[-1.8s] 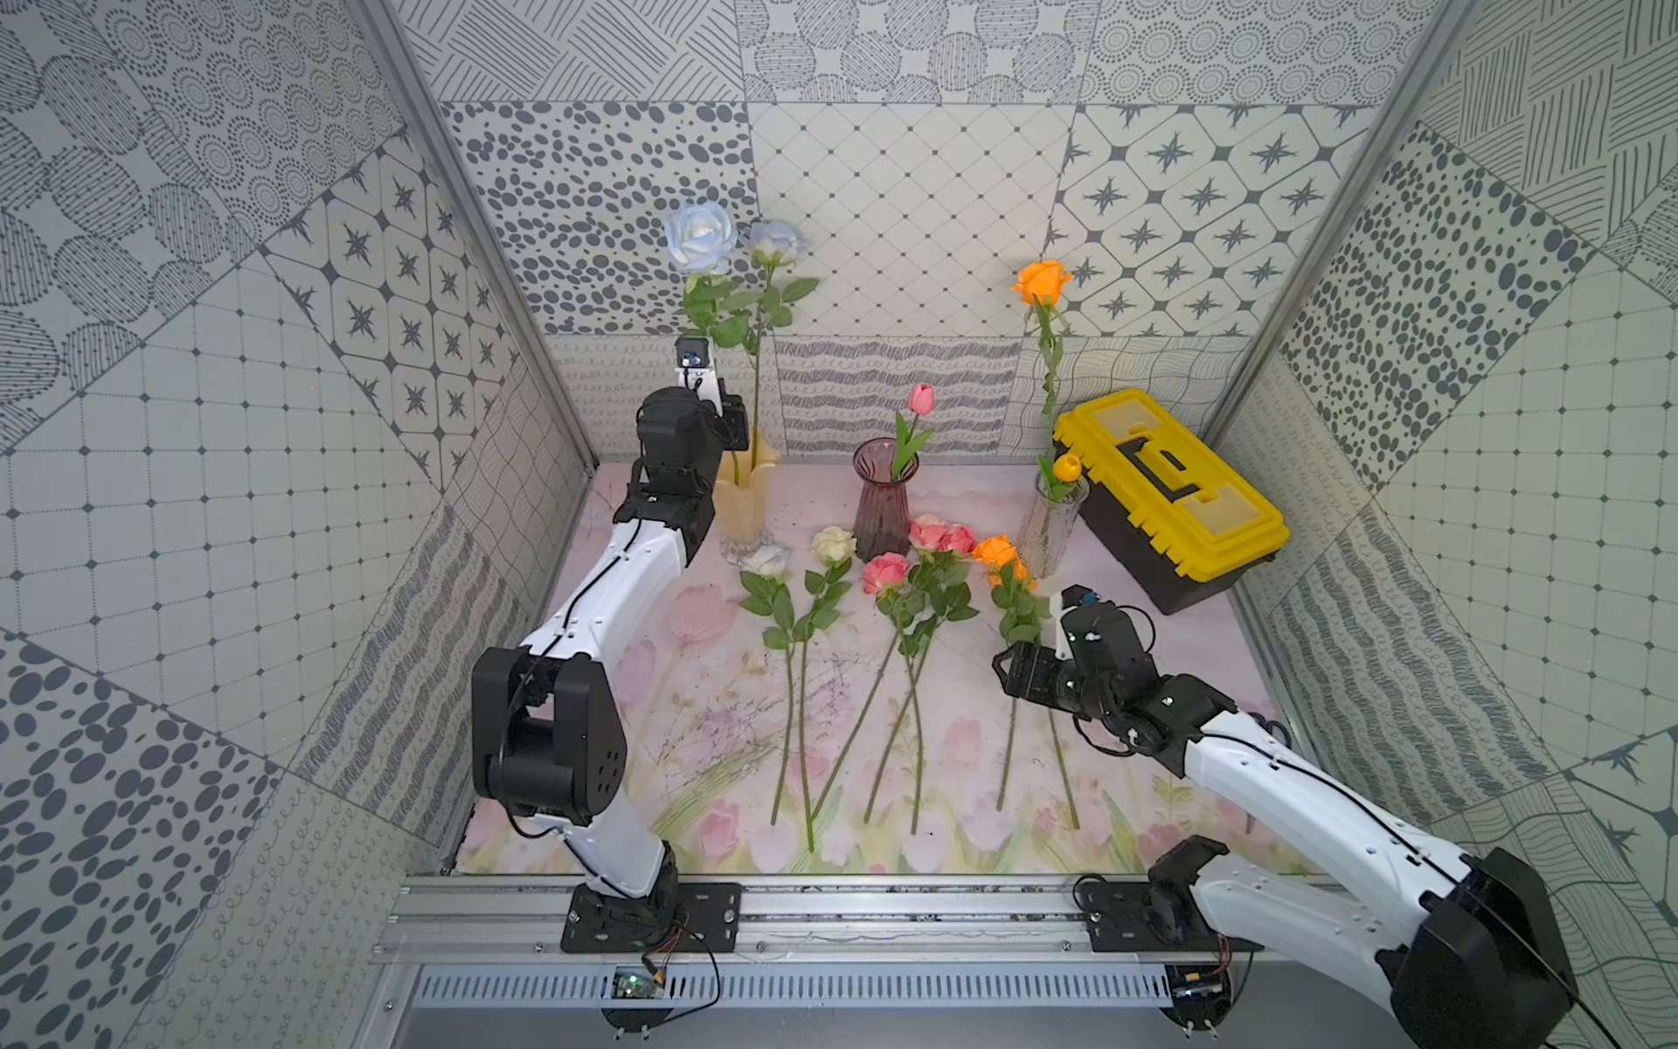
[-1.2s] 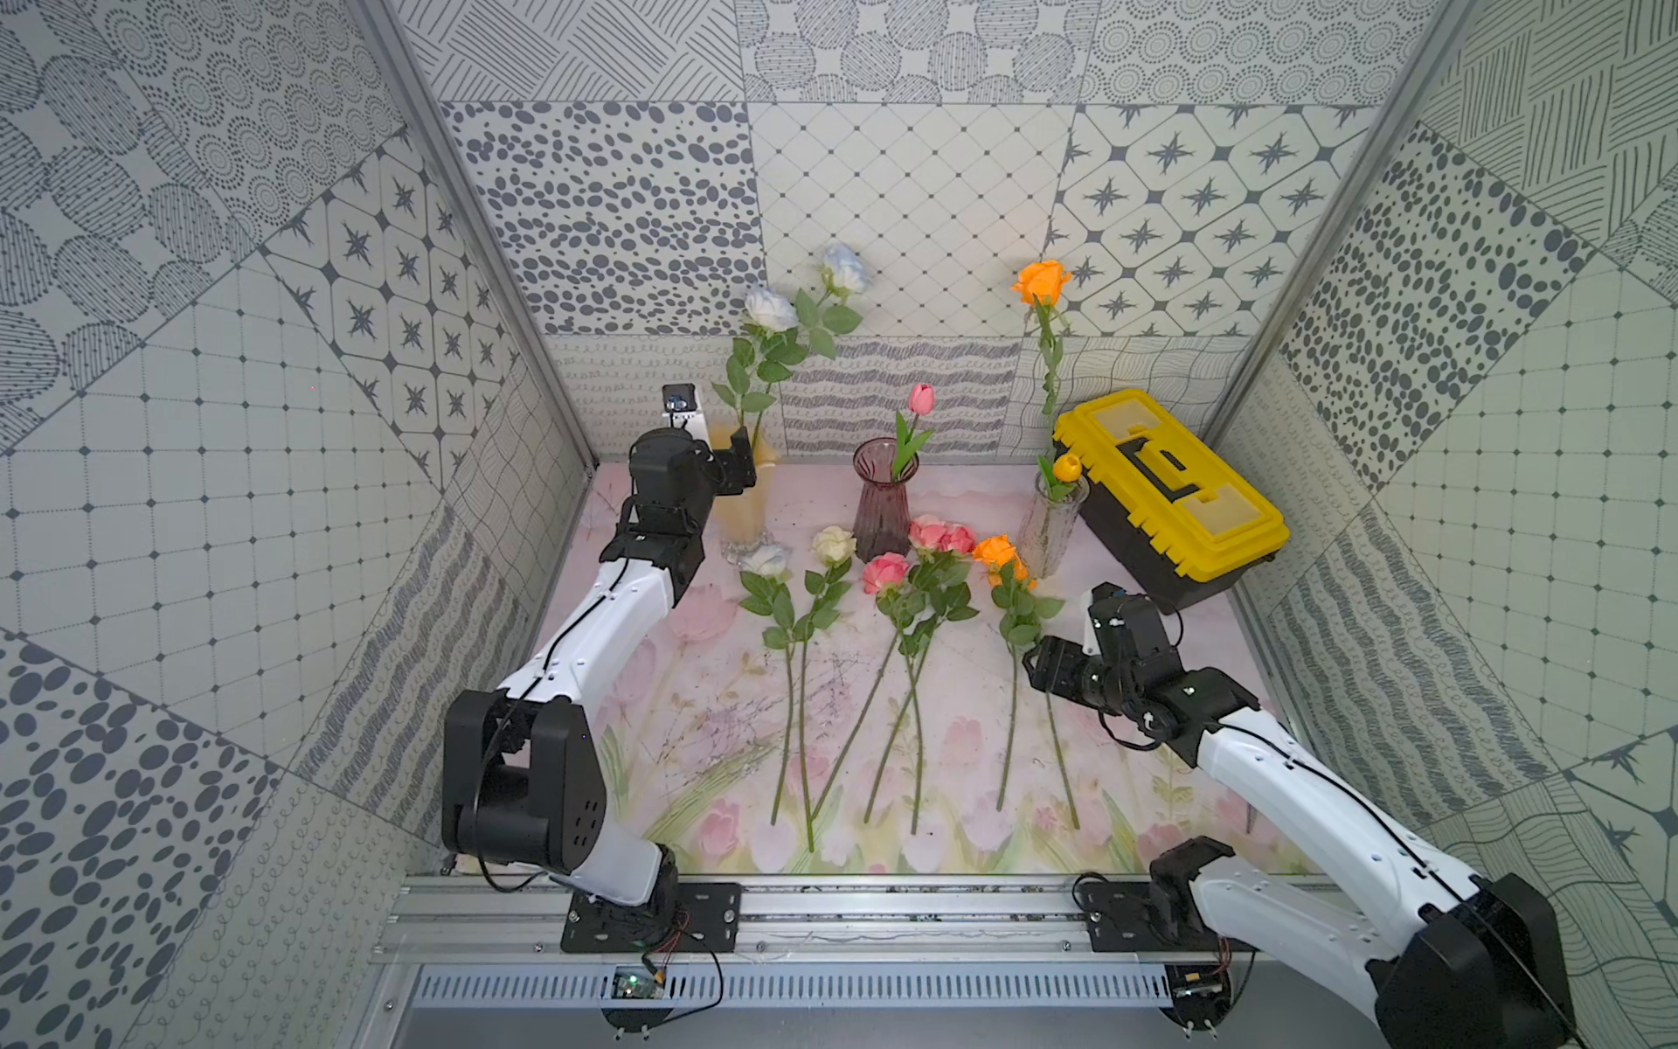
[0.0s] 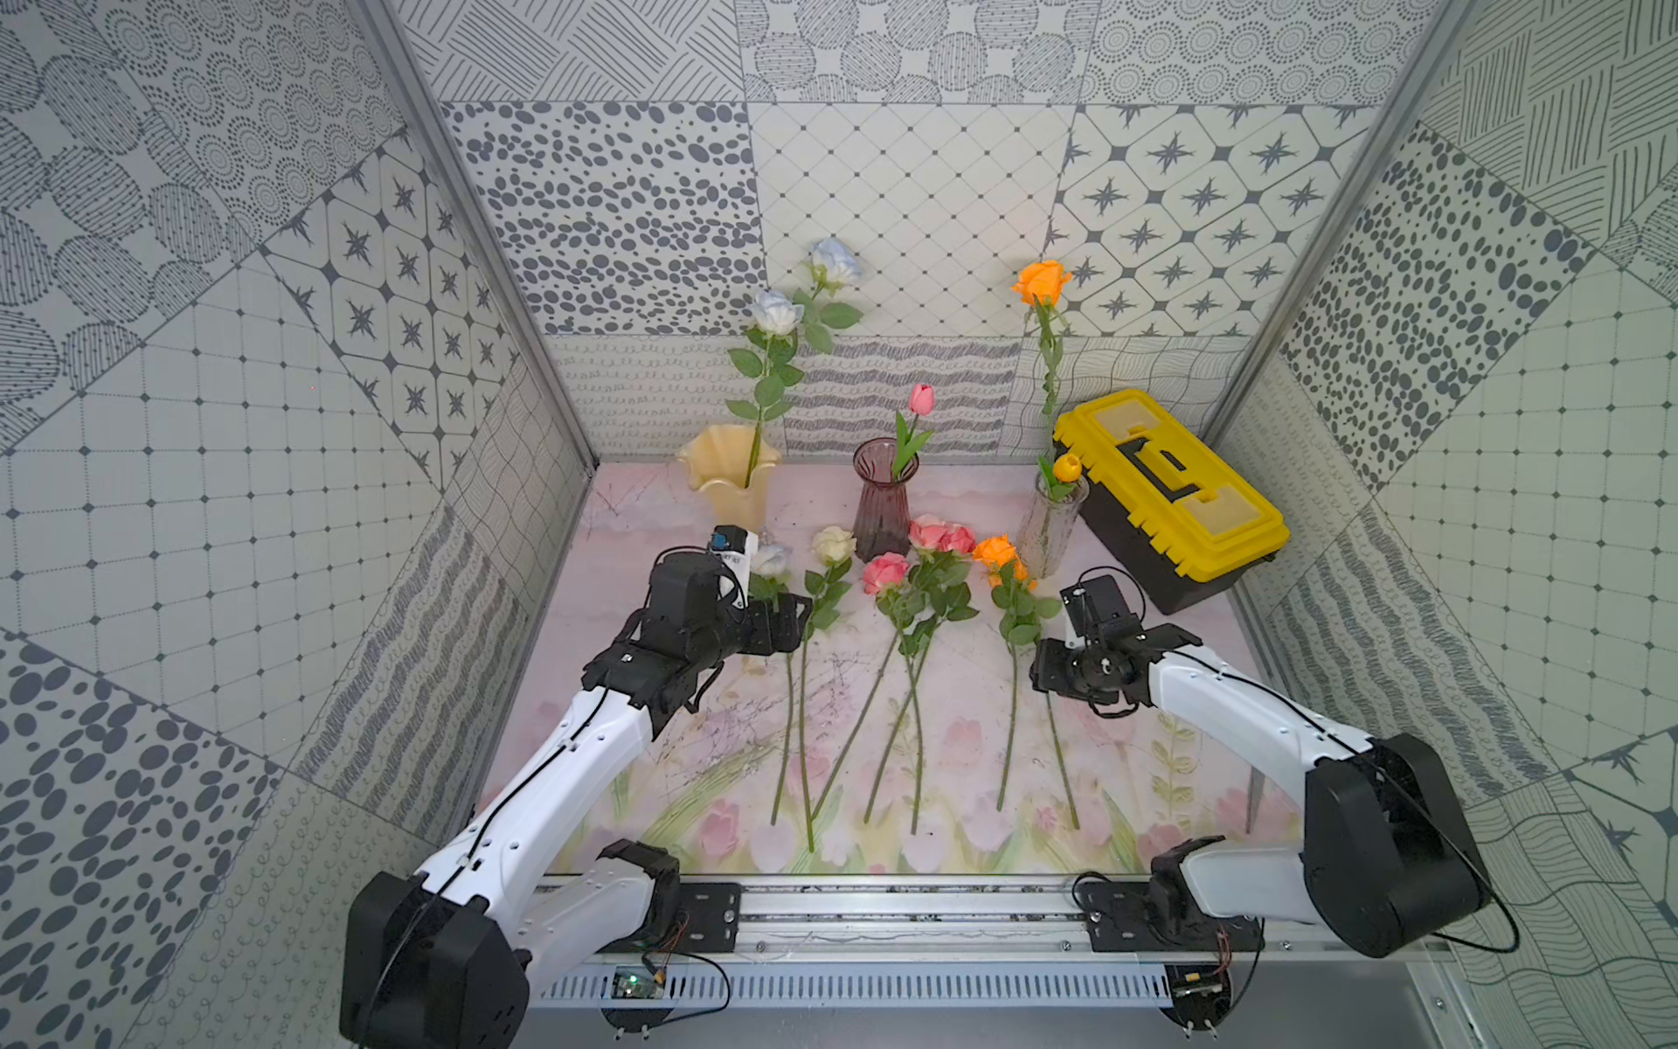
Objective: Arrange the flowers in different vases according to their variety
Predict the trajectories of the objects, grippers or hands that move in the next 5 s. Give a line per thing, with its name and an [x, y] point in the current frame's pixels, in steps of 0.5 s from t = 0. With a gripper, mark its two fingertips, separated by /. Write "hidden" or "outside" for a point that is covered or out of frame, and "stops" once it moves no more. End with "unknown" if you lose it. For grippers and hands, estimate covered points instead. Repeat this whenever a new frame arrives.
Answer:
orange rose: [1038, 671] [1038, 671] [1039, 670] [1046, 645] [1063, 562] [1091, 430] [1162, 323] [1143, 330] [1122, 351] [1096, 426] [1091, 438]
robot's left gripper: [753, 601]/[809, 603] [762, 625]/[819, 625] [768, 630]/[823, 629] stops
robot's right gripper: [1033, 673]/[1069, 681] [1035, 682]/[1059, 686] [1038, 683]/[1042, 683] [1051, 656]/[1055, 656] [1057, 586]/[1061, 586] [1088, 479]/[1093, 479] [1146, 376]/[1151, 377] [1130, 345]/[1135, 346] [1103, 376]/[1108, 377] [1062, 411]/[1115, 417] [1085, 442]/[1144, 452]

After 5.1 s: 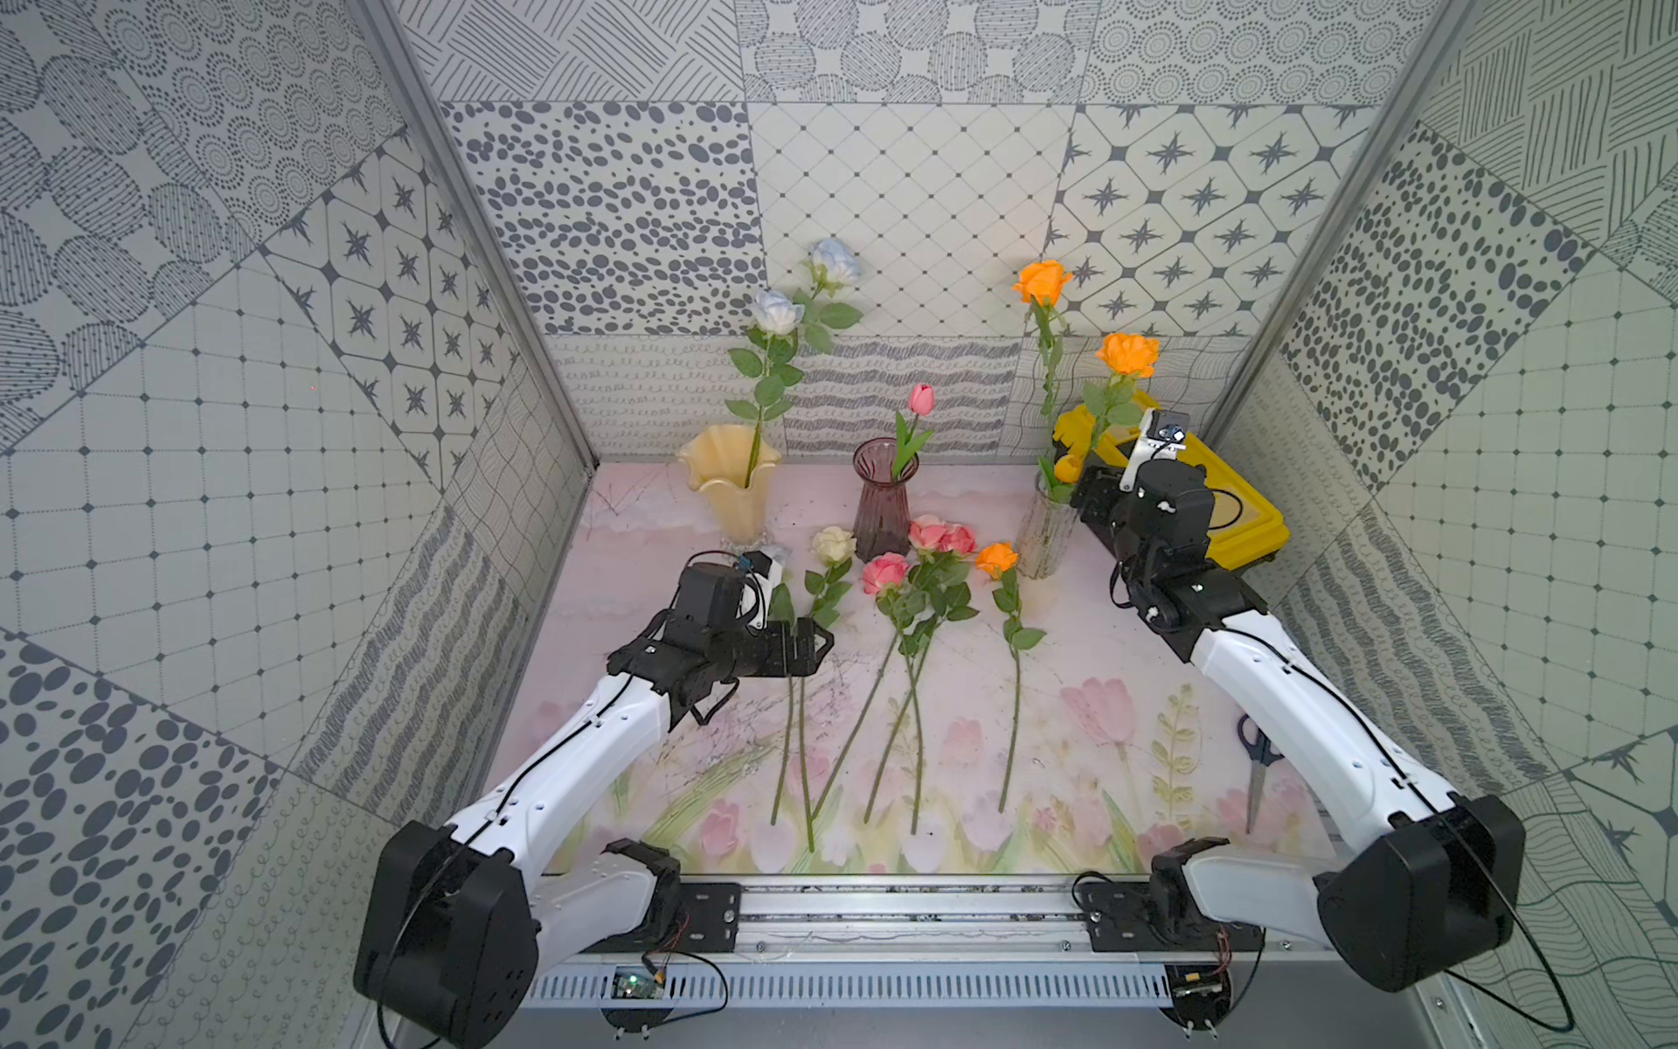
orange rose: [1007, 661] [1007, 661] [1007, 661] [1007, 661] [1007, 661] [1007, 663] [1008, 645] [1031, 538] [1117, 396] [1152, 323] [1101, 323]
robot's right gripper: [1089, 455]/[1148, 466] [1080, 513]/[1137, 524] [1030, 607]/[1079, 615] [1004, 668]/[1047, 674] [1005, 668]/[1031, 671] [1014, 676]/[1019, 676] [1010, 663]/[1014, 663] [1034, 566]/[1038, 566] [1136, 443]/[1141, 443] [1152, 376]/[1157, 377] [1123, 365]/[1127, 365]

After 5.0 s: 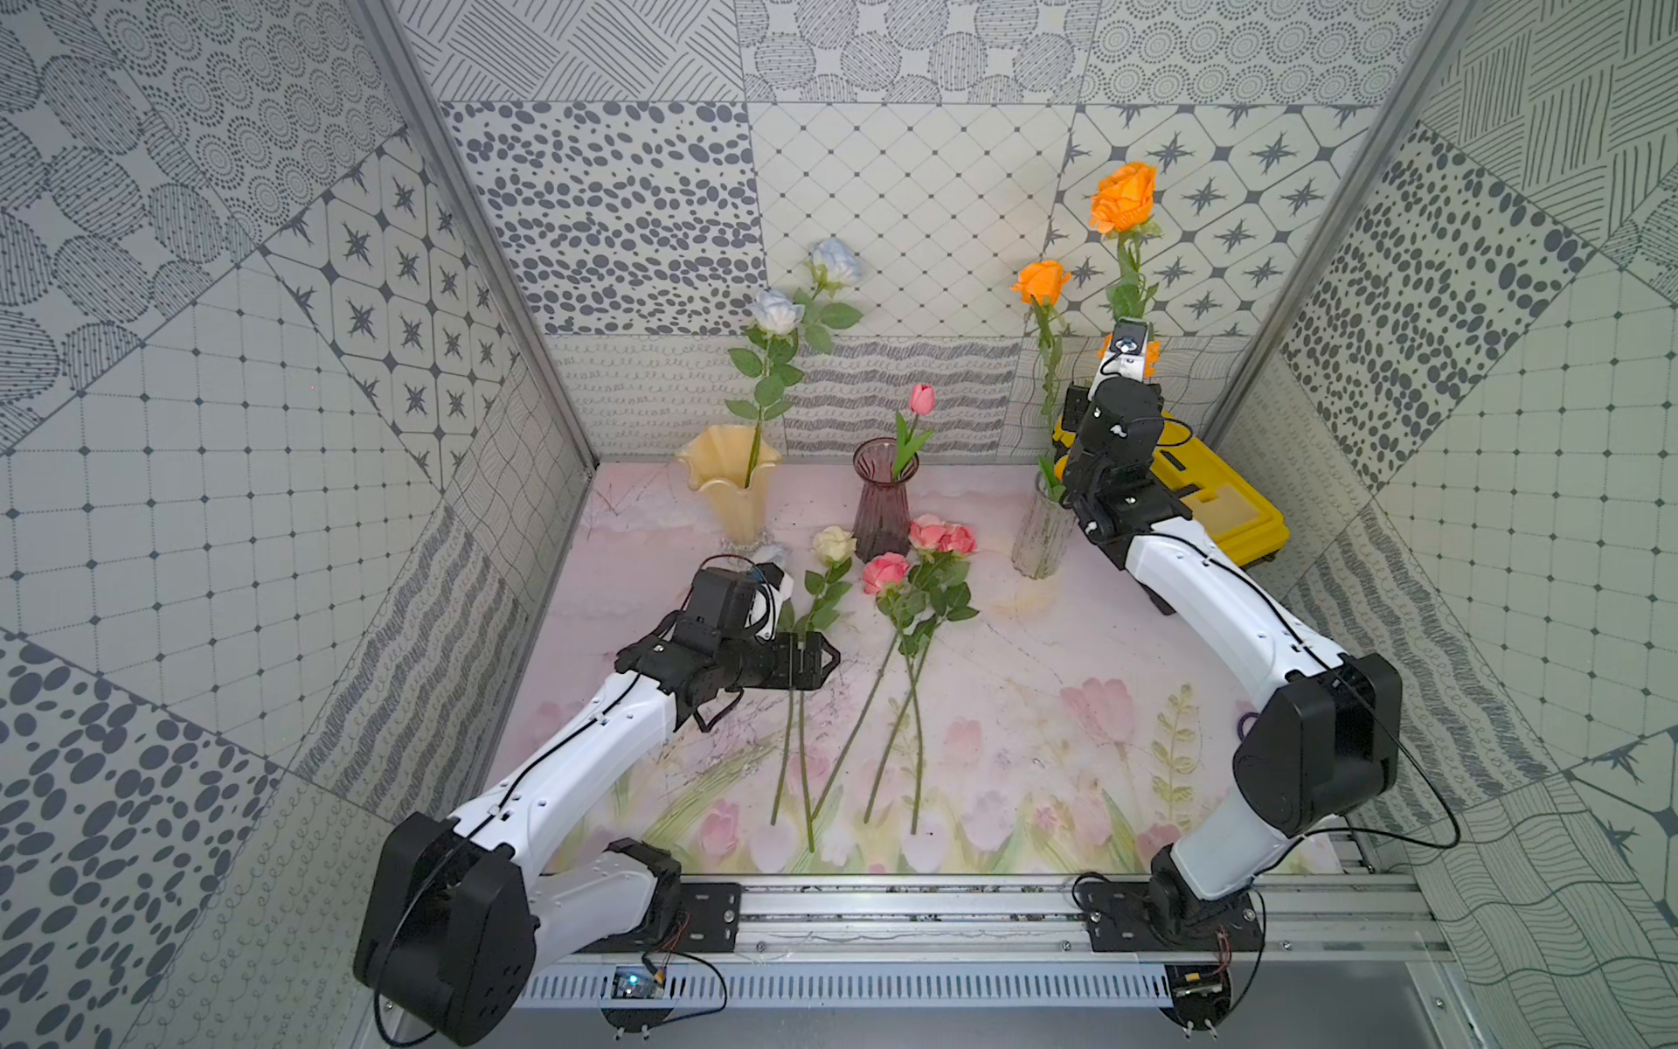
orange rose: [1101, 323] [1078, 378] [1067, 426] stops
pale blue rose: [779, 669] [779, 669] [779, 669] [779, 669] [779, 669] [779, 669] [777, 669] [770, 666] [764, 647] [755, 577] [736, 446]
robot's left gripper: [782, 657]/[838, 658] [782, 657]/[838, 658] [782, 657]/[838, 658] [770, 666]/[827, 665] [761, 683]/[806, 683] [763, 697]/[798, 697] [765, 703]/[793, 704] [781, 707]/[782, 707] [771, 680]/[773, 680] [762, 618]/[764, 618] [757, 528]/[759, 529]
robot's right gripper: [1123, 365]/[1127, 365] [1095, 393]/[1118, 396] [1089, 416]/[1145, 425] [1088, 471]/[1145, 481] [1065, 550]/[1118, 560] [1071, 565]/[1122, 576] [1078, 575]/[1129, 587] [1081, 577]/[1133, 590] [1062, 605]/[1112, 618] [1047, 623]/[1095, 635] [1043, 624]/[1089, 638]

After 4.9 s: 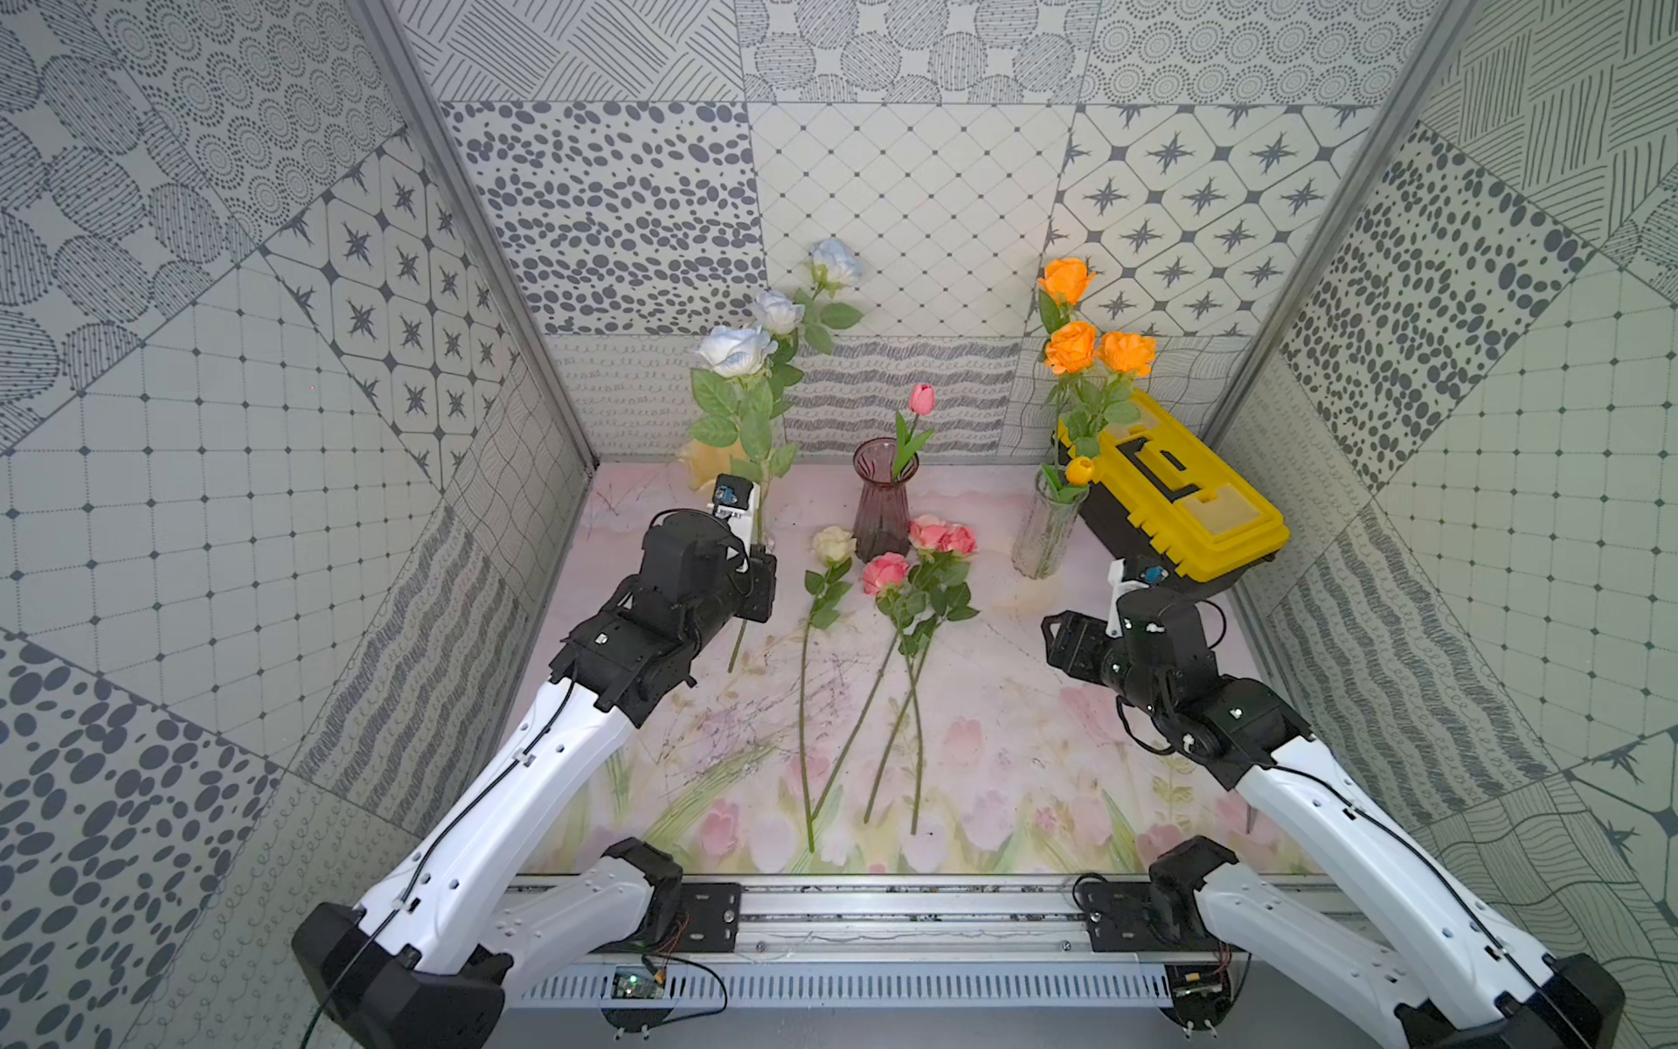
pale blue rose: [745, 475] [703, 330] [698, 319] [703, 346] [709, 403] stops
robot's left gripper: [757, 549]/[759, 550] [733, 420]/[735, 421] [719, 359]/[722, 360] [729, 409]/[737, 409] [696, 425]/[763, 425] [693, 463]/[762, 462] [719, 524]/[790, 529] [734, 602]/[797, 603] [760, 650]/[807, 651] [785, 667]/[817, 667] [796, 675]/[801, 675]
robot's right gripper: [1044, 622]/[1090, 636] [1041, 633]/[1086, 648] [1040, 634]/[1085, 649] [1040, 635]/[1085, 650] [1016, 645]/[1061, 657] [998, 649]/[1043, 658] [985, 651]/[1030, 659] stops

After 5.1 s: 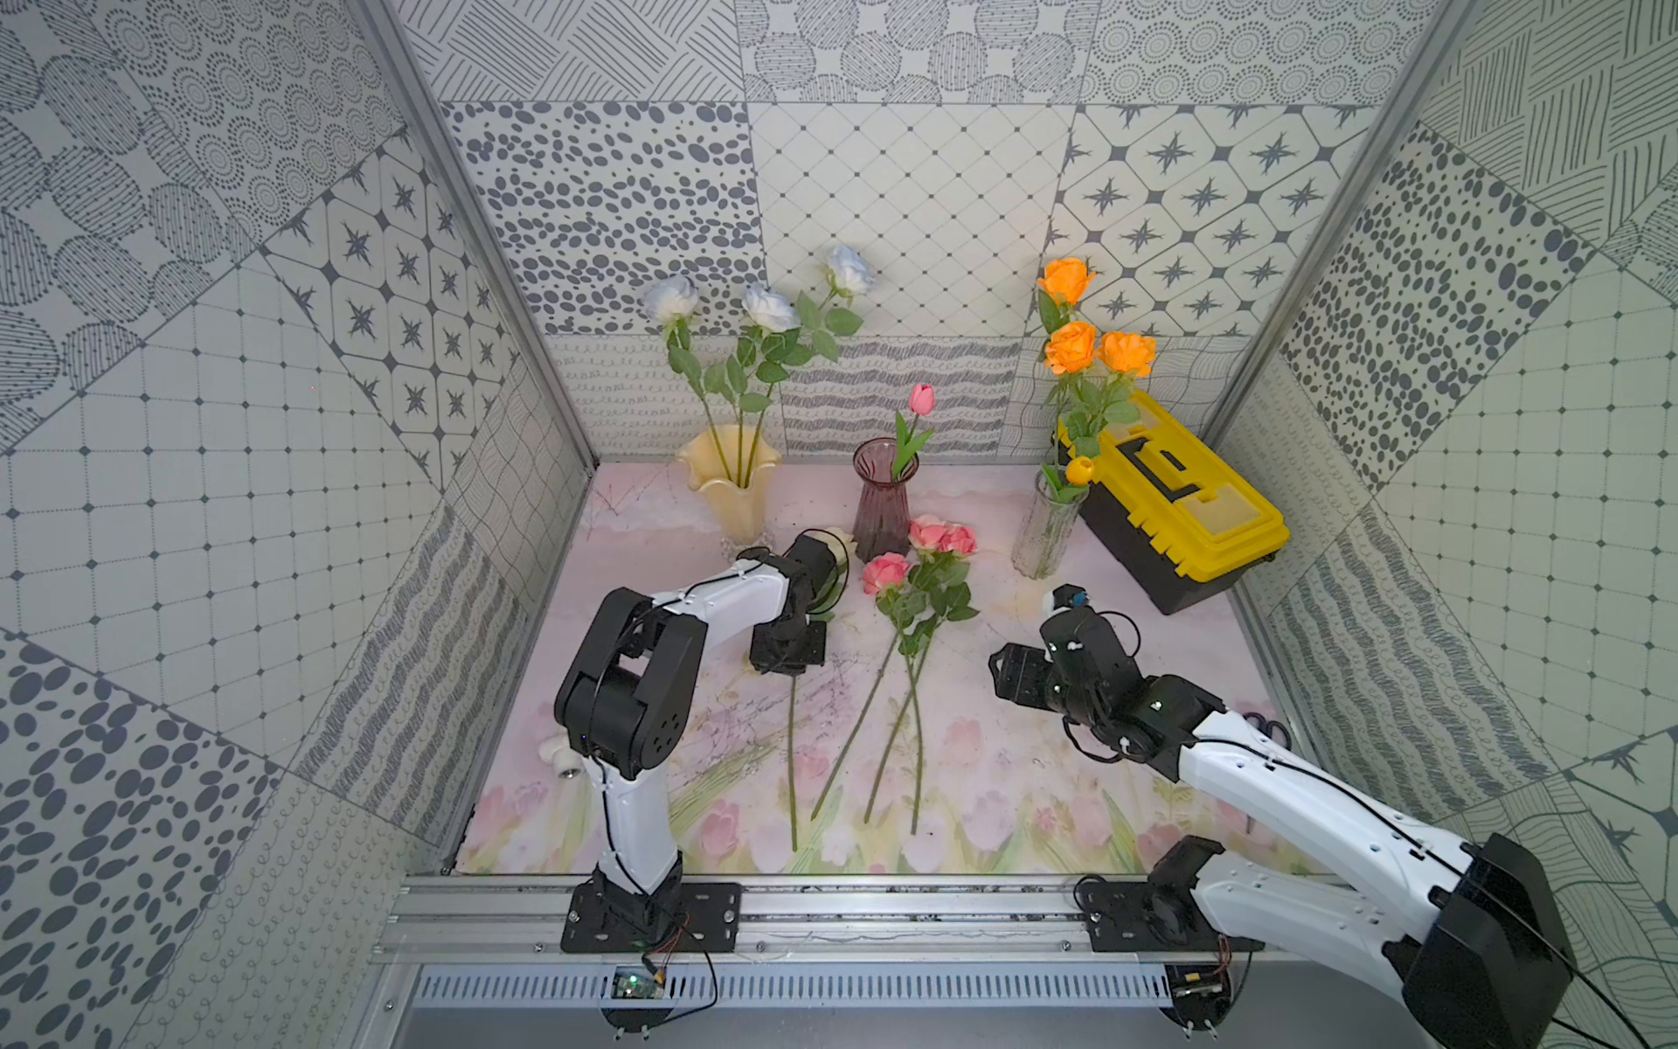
cream rose: [805, 674] [805, 654] [802, 583] [794, 467] [781, 309] [745, 223] [763, 336] [808, 409] [830, 423] stops
robot's left gripper: [797, 676]/[798, 676] [795, 669]/[797, 669] [792, 603]/[794, 603] [777, 505]/[779, 505] [751, 377]/[753, 378] [713, 287]/[716, 288] [721, 368]/[724, 369] [684, 397]/[756, 402] [680, 421]/[755, 424] [762, 509]/[829, 527] [820, 587]/[865, 606]

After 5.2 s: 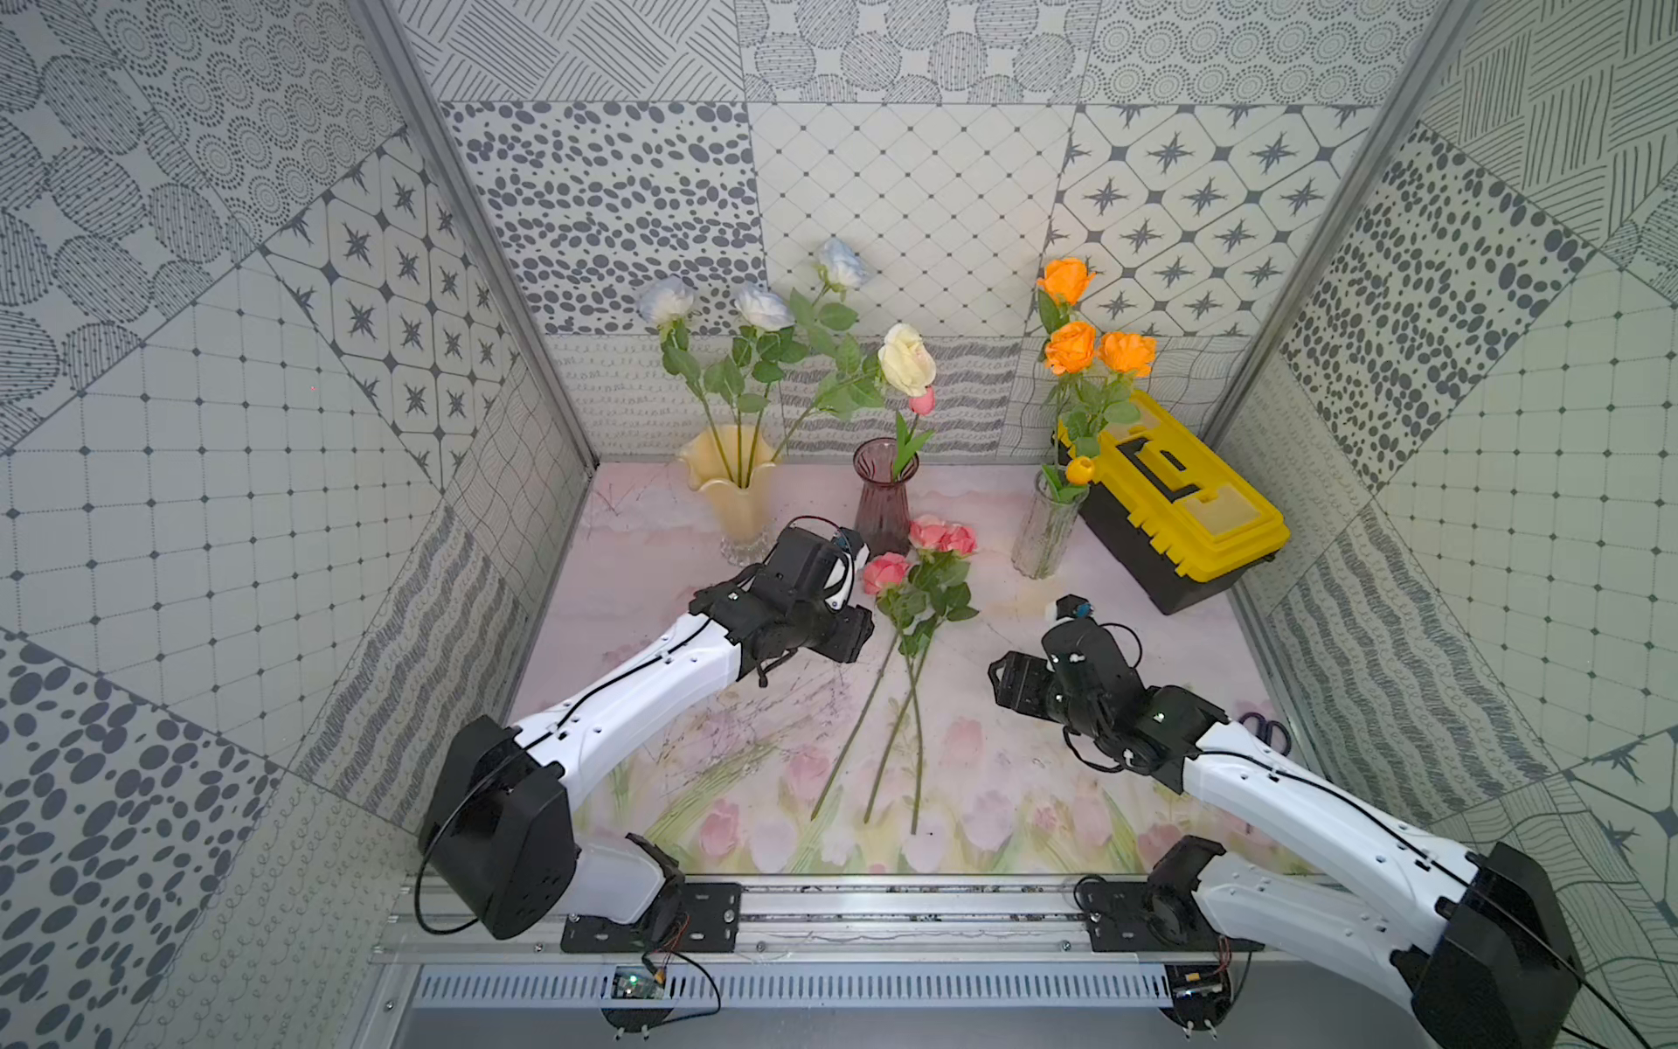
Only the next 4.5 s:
pink rose: [886, 661] [886, 661] [886, 661] [884, 659] [877, 646] [883, 606] [890, 571] [882, 538] [896, 453] [926, 354]
robot's left gripper: [835, 614]/[872, 630] [866, 650]/[897, 664] [881, 653]/[903, 665] [886, 649]/[896, 656] [885, 644]/[887, 645] [887, 605]/[890, 607] [896, 577]/[899, 578] [897, 557]/[900, 557] [840, 558]/[895, 565] [782, 608]/[840, 606]
robot's right gripper: [992, 668]/[1036, 681] [1003, 674]/[1047, 688] [1010, 678]/[1053, 693] [1012, 676]/[1055, 692] [1011, 677]/[1054, 692] [958, 673]/[996, 674] [873, 643]/[903, 631] [871, 617]/[873, 616] [883, 557]/[886, 556] [918, 395]/[922, 395]

